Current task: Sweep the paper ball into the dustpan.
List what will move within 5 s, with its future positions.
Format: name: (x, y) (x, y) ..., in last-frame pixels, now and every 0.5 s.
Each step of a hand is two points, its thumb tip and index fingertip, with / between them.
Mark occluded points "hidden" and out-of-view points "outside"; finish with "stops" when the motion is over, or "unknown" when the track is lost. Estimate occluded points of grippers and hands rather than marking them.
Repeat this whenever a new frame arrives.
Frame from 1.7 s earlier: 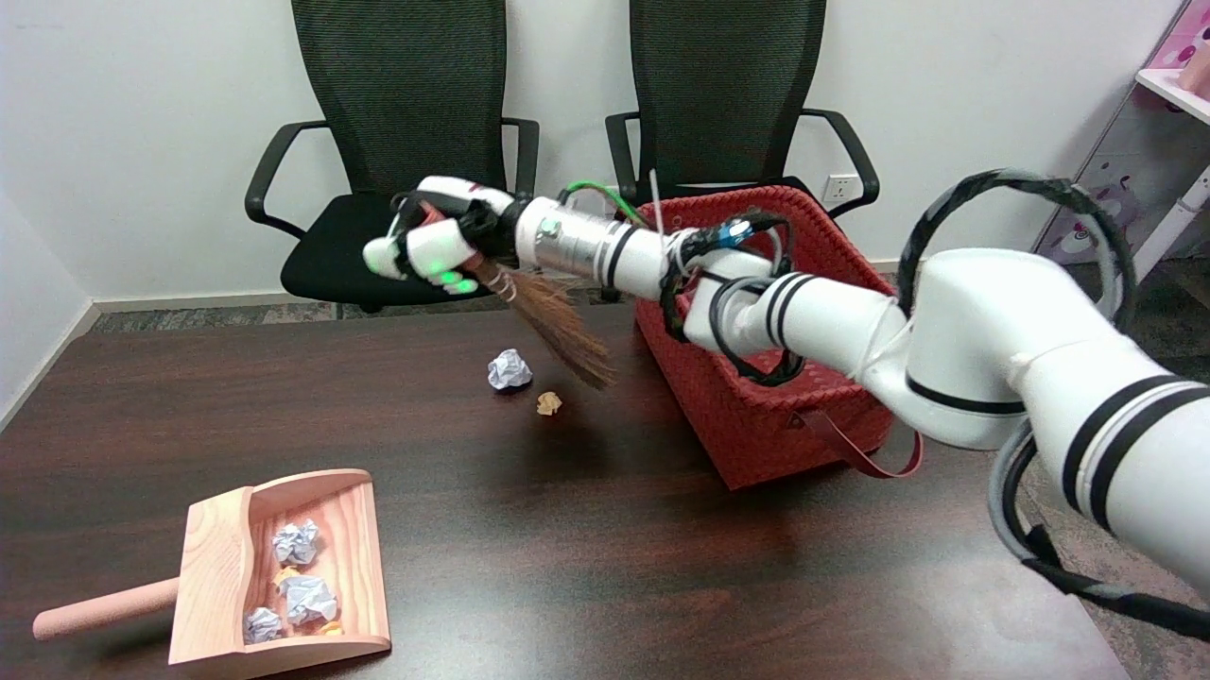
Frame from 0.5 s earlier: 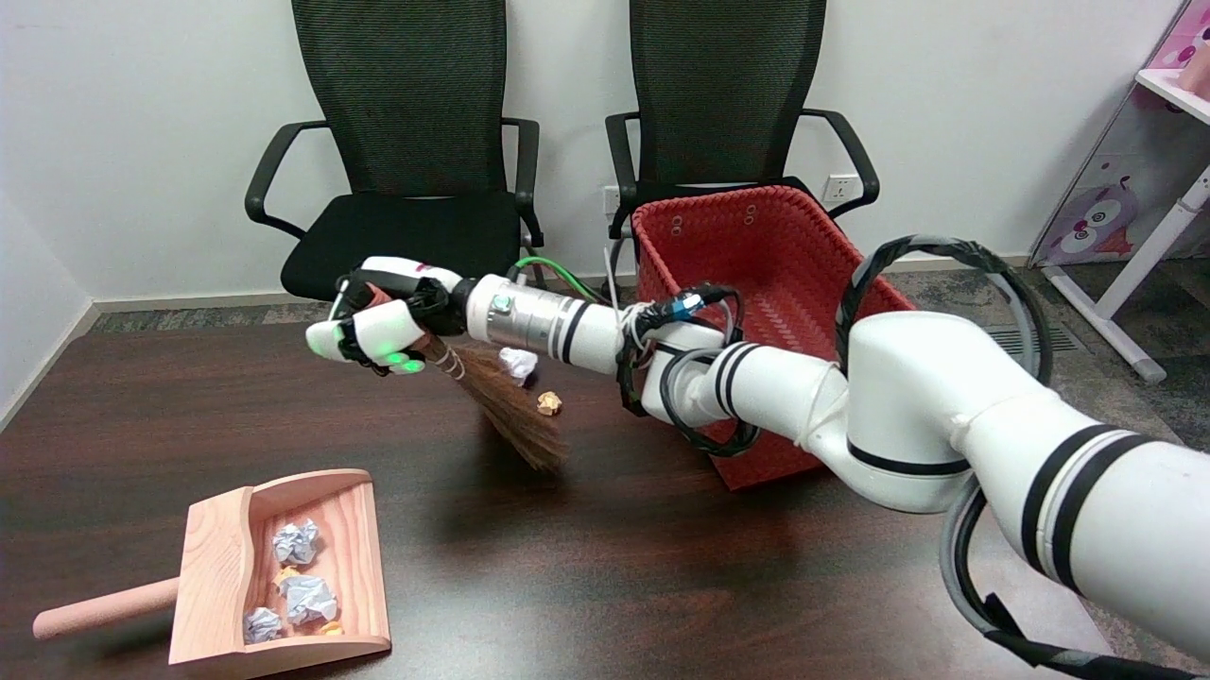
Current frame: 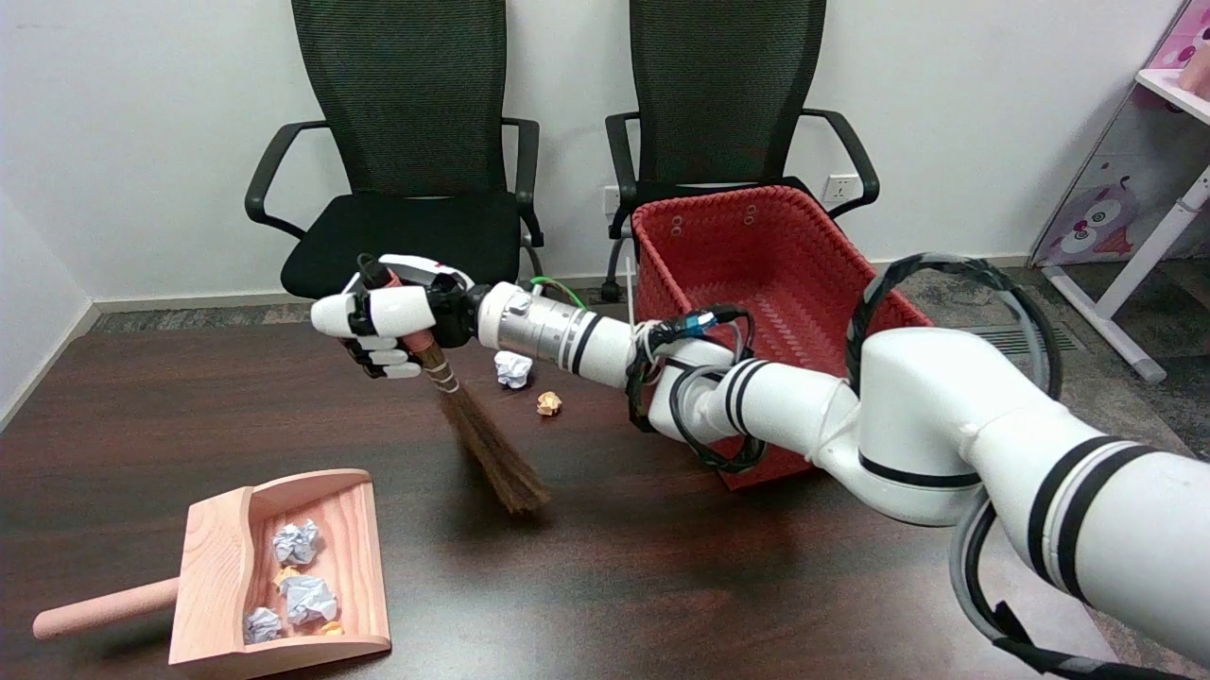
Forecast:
brown straw hand broom: (463, 408) (455, 371) (476, 320) (552, 304) (597, 344) (575, 365) (530, 379) (498, 387) (485, 363) (479, 327) (490, 303)
small yellow paper ball: (548, 402) (548, 402) (548, 402) (548, 402) (548, 402) (533, 412) (511, 426) (485, 446) (471, 457) stops
white five-fingered robot hand: (314, 315)/(393, 342) (318, 243)/(398, 282) (344, 190)/(424, 231) (423, 214)/(494, 242) (461, 264)/(526, 285) (441, 276)/(507, 299) (401, 273)/(468, 302) (386, 246)/(453, 286) (383, 190)/(452, 242) (355, 174)/(431, 220) (327, 214)/(408, 241)

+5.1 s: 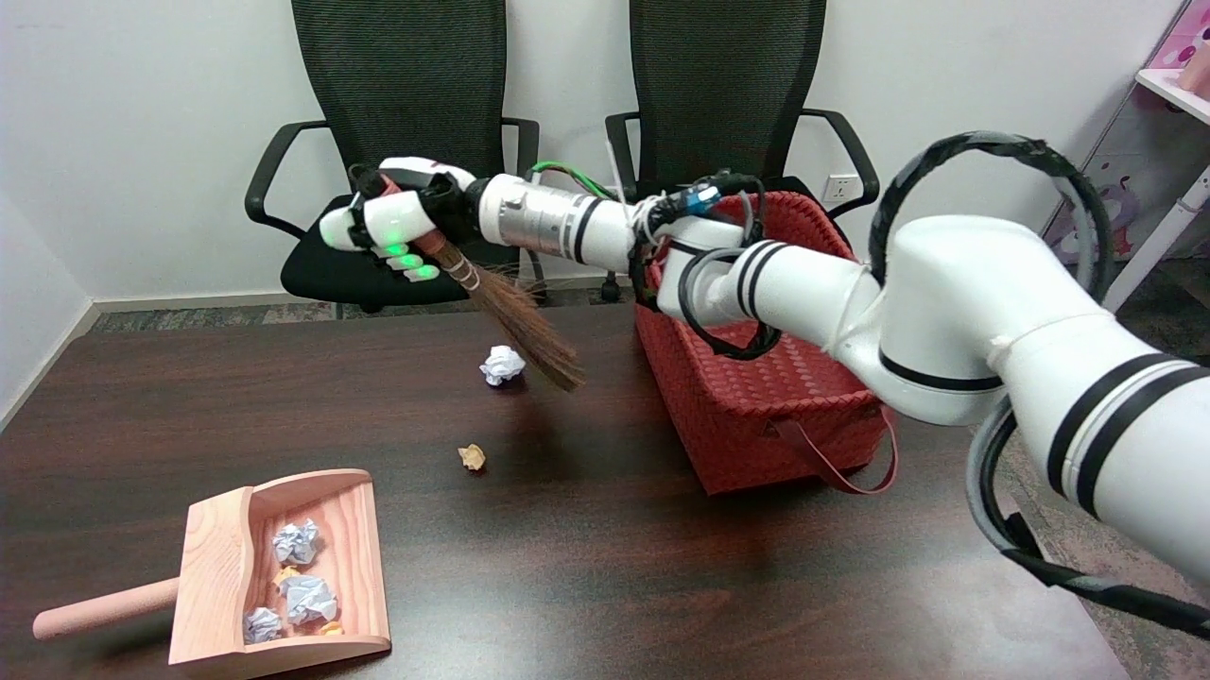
brown straw hand broom: (495, 297) (488, 317) (473, 383) (433, 417) (394, 450) (370, 442) (372, 405) (379, 422) (397, 438) (398, 474) (381, 521)
white paper ball: (501, 366) (501, 366) hidden hidden hidden hidden (461, 395) (461, 395) (461, 395) hidden (461, 395)
small yellow paper ball: (471, 457) (471, 457) (471, 457) (446, 490) (421, 522) (406, 542) (406, 542) (406, 542) (406, 542) hidden hidden
white five-fingered robot hand: (323, 229)/(405, 249) (306, 295)/(382, 304) (280, 383)/(359, 380) (232, 386)/(322, 391) (184, 388)/(285, 403) (149, 362)/(261, 383) (144, 319)/(260, 347) (155, 315)/(267, 354) (181, 323)/(289, 371) (190, 366)/(291, 414) (180, 423)/(272, 468)

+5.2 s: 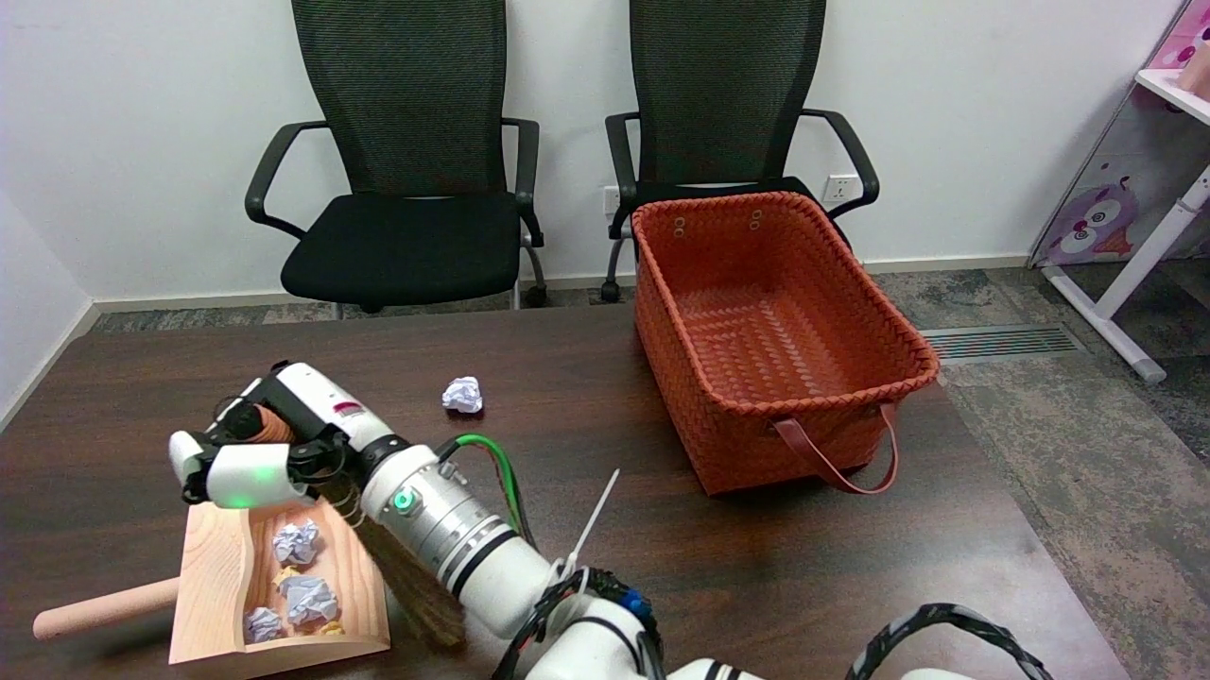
brown straw hand broom: (374, 540) (318, 549) (251, 518) (327, 440) (422, 367) (460, 326) (461, 346) (451, 370) (438, 388) (427, 395) (426, 360)
white five-fingered robot hand: (176, 446)/(265, 489) (164, 395)/(253, 454) (204, 291)/(265, 376) (301, 201)/(355, 291) (321, 190)/(391, 256) (306, 227)/(380, 265) (285, 278)/(366, 300) (266, 303)/(352, 321) (250, 310)/(337, 331) (234, 310)/(324, 333) (225, 285)/(318, 306)

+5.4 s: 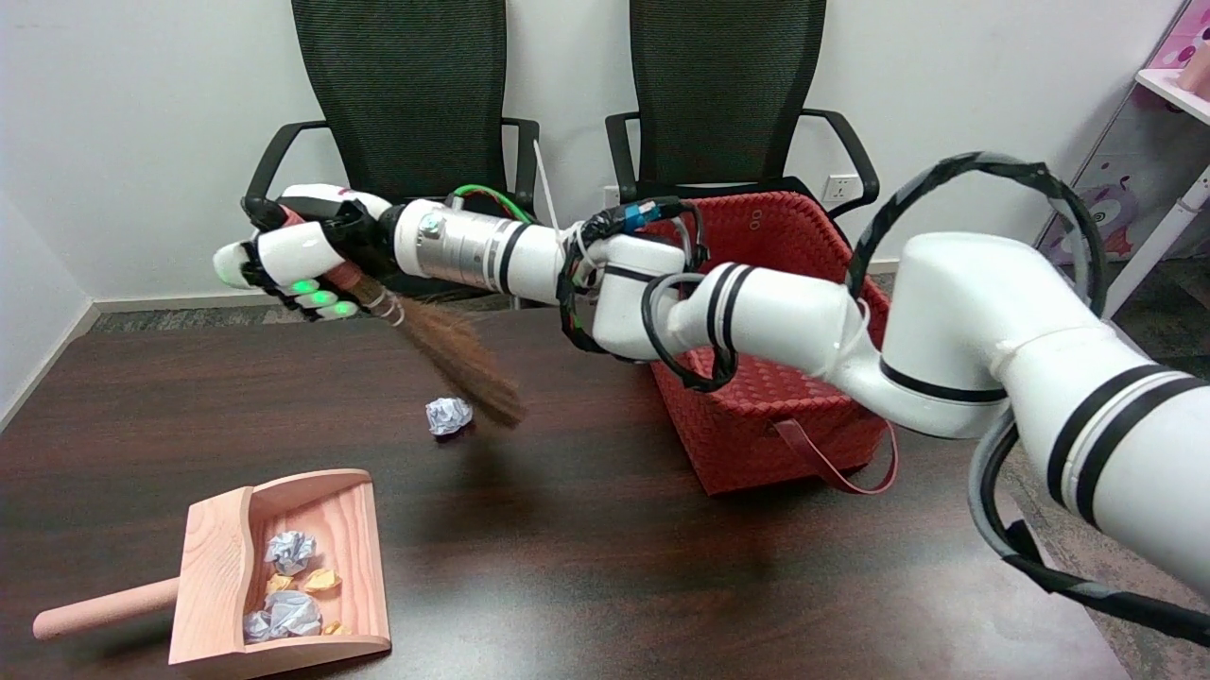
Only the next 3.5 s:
brown straw hand broom: (425, 332) (448, 342) (447, 389) (423, 434) (391, 473) (358, 509) (328, 484) (358, 420)
white paper ball: (448, 416) (448, 416) (447, 417) (423, 440) (383, 477) (342, 517) hidden (329, 536)
white five-fingered robot hand: (217, 264)/(314, 285) (252, 319)/(334, 328) (248, 377)/(328, 379) (221, 394)/(305, 404) (190, 390)/(282, 412) (167, 373)/(263, 410) (187, 272)/(274, 335) (236, 208)/(320, 279)

